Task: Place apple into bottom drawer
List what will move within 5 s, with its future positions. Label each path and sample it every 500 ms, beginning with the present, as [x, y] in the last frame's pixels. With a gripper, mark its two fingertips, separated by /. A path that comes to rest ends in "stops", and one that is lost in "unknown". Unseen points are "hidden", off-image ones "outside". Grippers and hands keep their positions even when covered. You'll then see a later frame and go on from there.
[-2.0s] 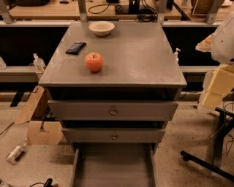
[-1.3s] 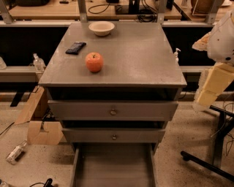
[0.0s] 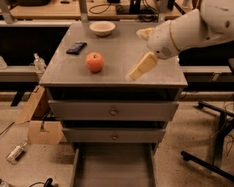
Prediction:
red apple: [94, 62] [94, 62] [94, 62] [94, 62] [94, 62] [94, 62] [90, 64] [89, 63] [88, 63] [91, 68] [99, 81]
robot gripper: [128, 79]/[137, 33] [119, 77]/[130, 34] [111, 76]/[122, 35] [103, 75]/[114, 37] [94, 75]/[106, 40] [88, 76]/[100, 46] [84, 73]/[91, 56] [83, 73]/[91, 56] [83, 72]/[91, 56] [86, 78]/[93, 60] [93, 93]/[101, 72]

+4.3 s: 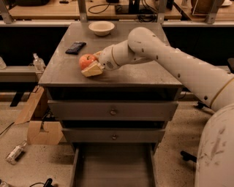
red apple: [88, 63] [96, 77] [104, 91] [116, 105] [123, 118] [124, 133] [127, 161] [125, 166] [123, 167] [117, 167] [107, 167]
robot gripper: [83, 72]/[91, 56] [91, 88]/[98, 68] [98, 104]/[106, 80] [111, 119]/[119, 93] [117, 131]/[126, 106] [117, 146]/[126, 122] [120, 172]/[128, 150] [120, 177]/[127, 156] [118, 177]/[124, 158] [112, 176]/[119, 158] [103, 176]/[109, 159]

